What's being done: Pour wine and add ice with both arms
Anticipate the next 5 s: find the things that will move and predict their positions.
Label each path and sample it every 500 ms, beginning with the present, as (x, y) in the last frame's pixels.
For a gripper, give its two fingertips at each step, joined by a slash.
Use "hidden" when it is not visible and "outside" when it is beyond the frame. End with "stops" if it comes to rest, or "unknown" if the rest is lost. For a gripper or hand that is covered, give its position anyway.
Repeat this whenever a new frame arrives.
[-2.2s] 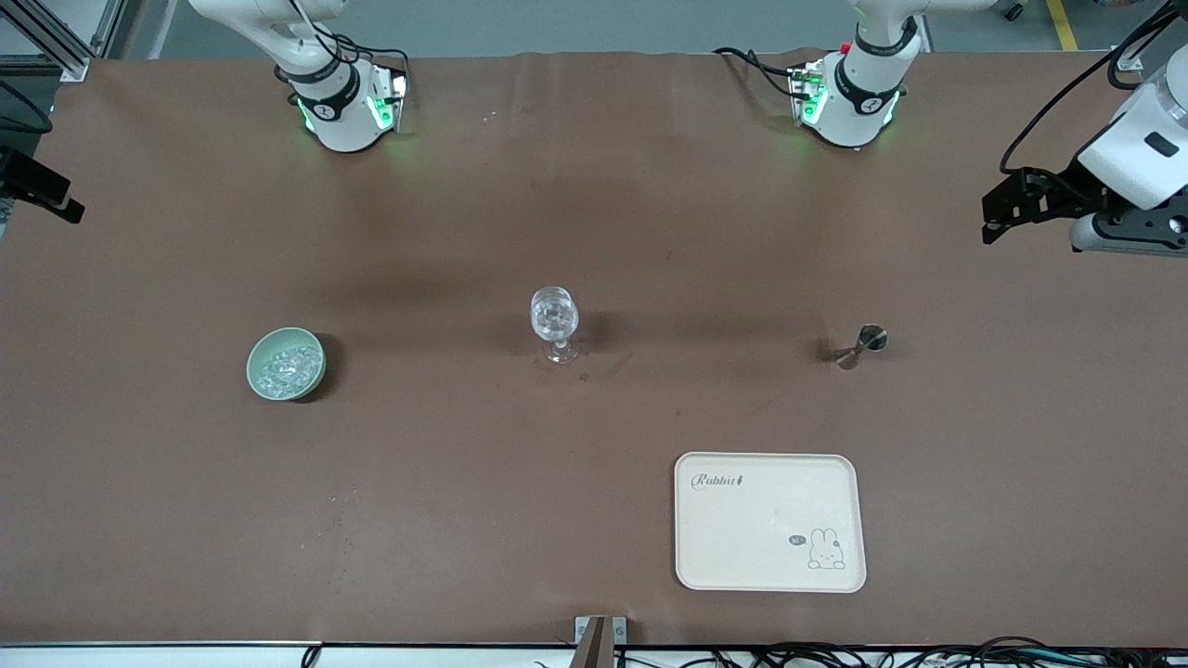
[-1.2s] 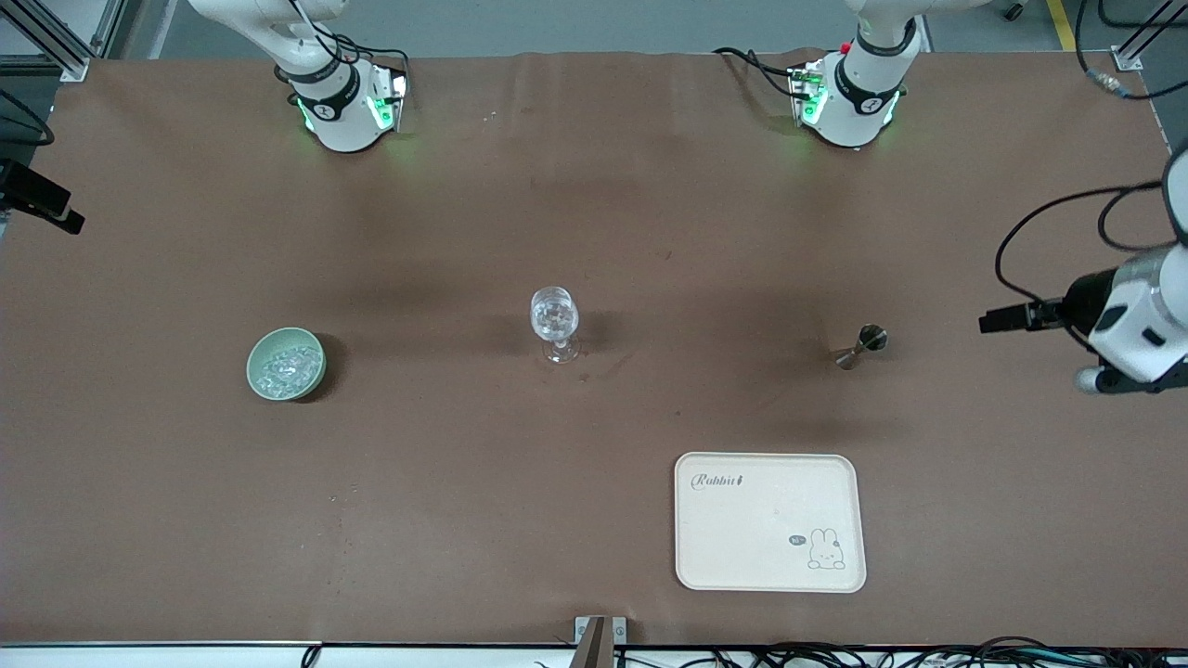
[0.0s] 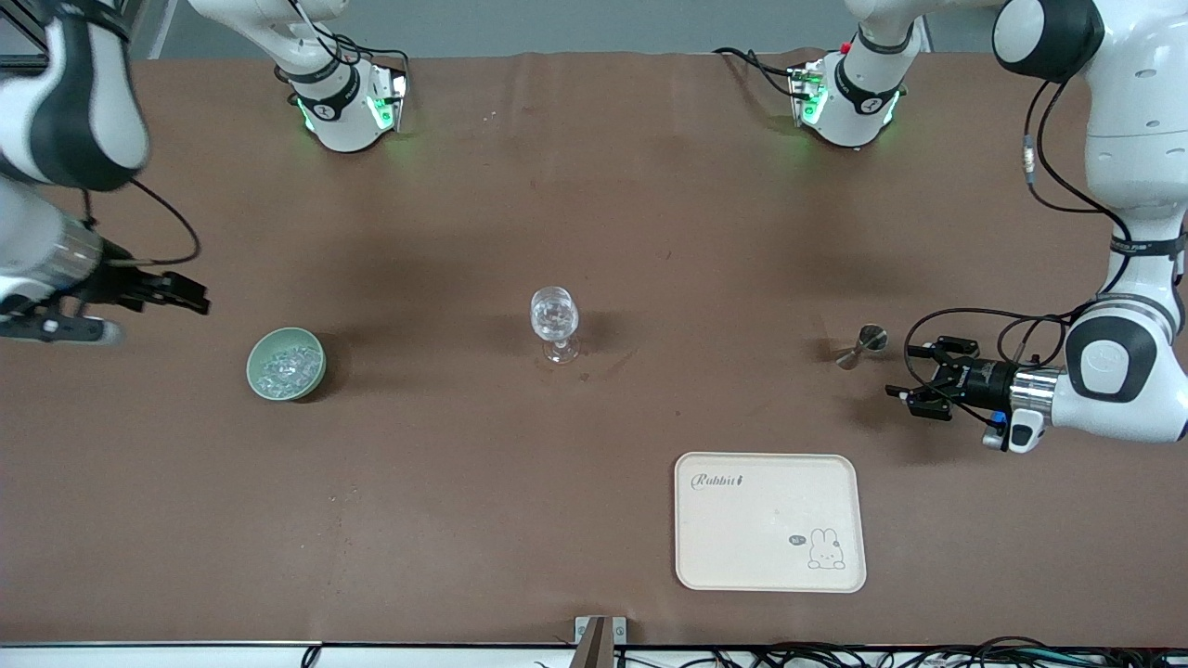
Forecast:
steel jigger: (861, 347) (861, 347) (861, 347) (861, 347) (856, 349) (852, 352) (790, 354) (691, 339) (628, 320) (601, 313) (575, 307)
clear ice cube: (286, 366) (286, 366) (286, 366) (286, 366) (286, 366) (286, 366) (286, 366) (263, 360) (201, 328) (129, 279) (58, 230)
robot's left gripper: (888, 388)/(906, 351) (863, 382)/(874, 349) (852, 370)/(861, 343) (851, 359)/(857, 342) (849, 357)/(854, 345) (846, 360)/(849, 350) (791, 367)/(796, 356) (690, 359)/(694, 347) (616, 326)/(621, 314) (595, 320)/(599, 308) (591, 320)/(594, 308)
robot's right gripper: (138, 302)/(199, 305) (225, 343)/(278, 337) (251, 360)/(297, 351) (269, 360)/(297, 354) (275, 362)/(300, 356) (278, 362)/(298, 357) (281, 362)/(294, 358) (270, 354)/(283, 352) (167, 323)/(184, 325) (45, 228)/(66, 231) (56, 208)/(77, 210)

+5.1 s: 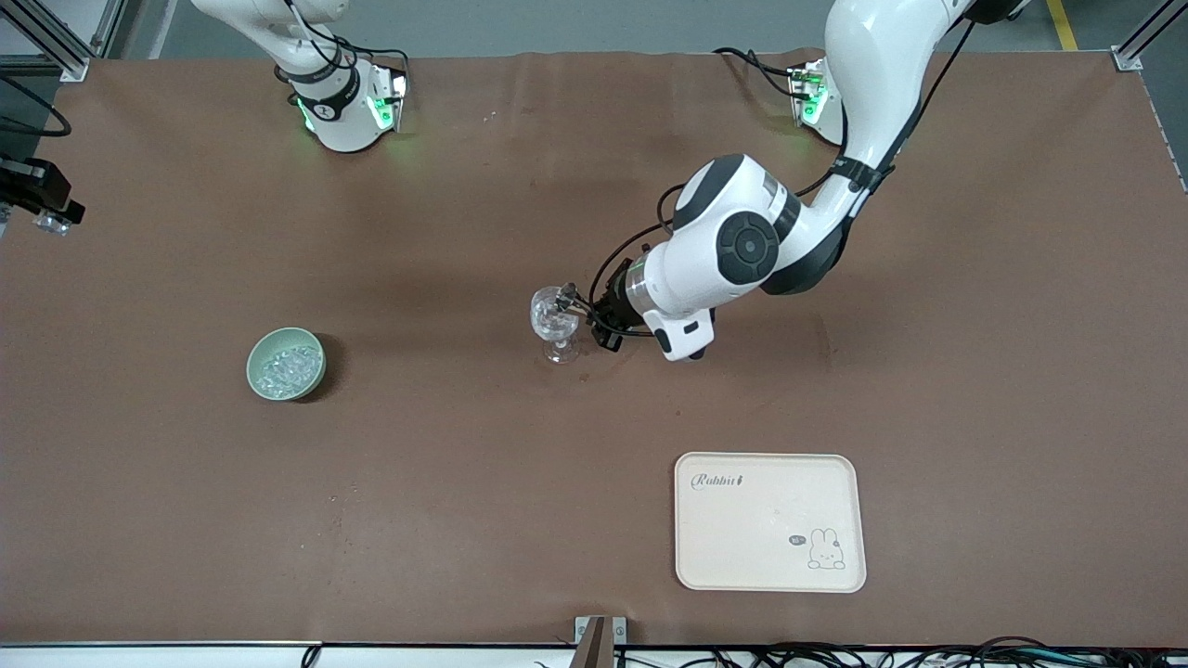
steel jigger: (572, 306) (571, 307) (570, 308) (576, 313) (588, 323) (708, 417) (762, 460) (792, 484) (804, 493) stops
clear ice cube: (50, 225) (49, 227) (49, 229) (45, 231) (40, 233) (103, 250) (265, 275) (446, 300) (536, 309) (554, 309) (555, 311)
robot's left gripper: (591, 321)/(595, 309) (588, 321)/(592, 309) (587, 321)/(592, 310) (586, 320)/(591, 309) (585, 322)/(588, 309) (707, 430)/(706, 415) (795, 503)/(790, 490) (804, 507)/(799, 495) (800, 505)/(794, 491) (846, 516)/(830, 467) (946, 485)/(956, 436)
robot's right gripper: (57, 209)/(78, 212) (56, 214)/(78, 217) (55, 217)/(76, 219) (54, 218)/(75, 220) (48, 219)/(70, 222) (84, 230)/(104, 233) (319, 284)/(337, 287) (468, 296)/(484, 300) (540, 287)/(554, 292) (546, 283)/(559, 288) (549, 280)/(563, 285)

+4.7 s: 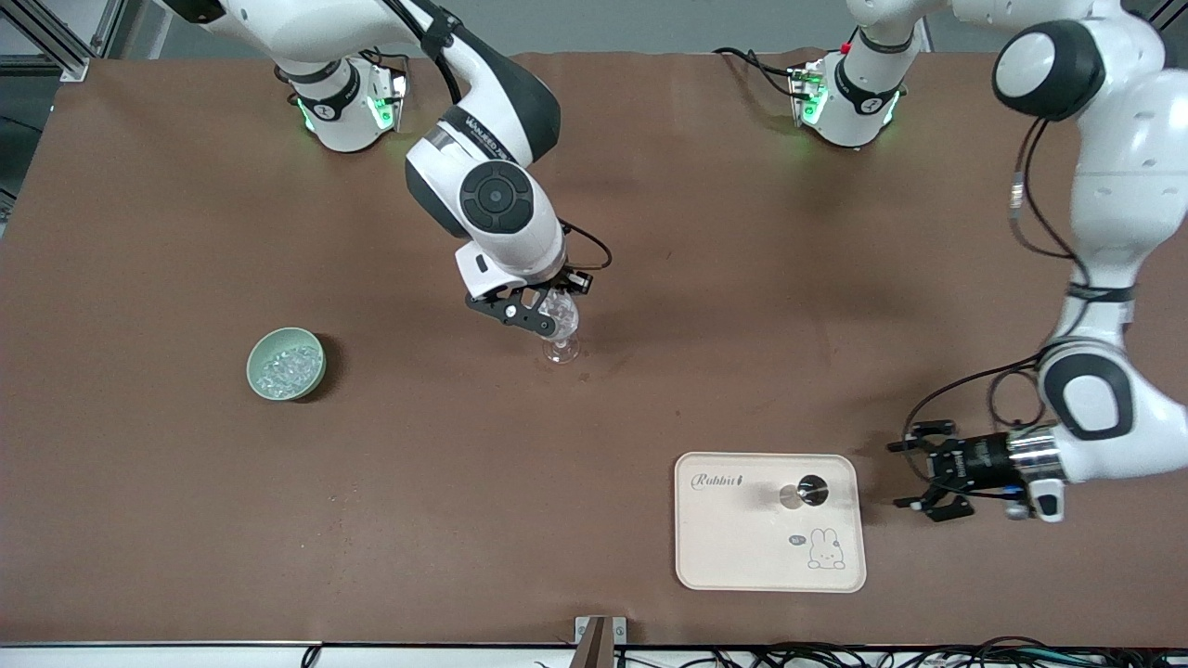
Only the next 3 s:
robot's left gripper: (894, 503)/(886, 452) (959, 463)/(986, 420) (993, 393)/(1052, 372) (974, 317)/(1051, 309) (966, 239)/(1042, 236) (969, 220)/(1046, 220) (977, 223)/(1054, 223)
robot's right gripper: (548, 281)/(562, 286) (550, 281)/(564, 286) (537, 278)/(575, 291) (455, 282)/(512, 306) (186, 261)/(255, 289) (13, 244)/(92, 258) outside/(63, 237)

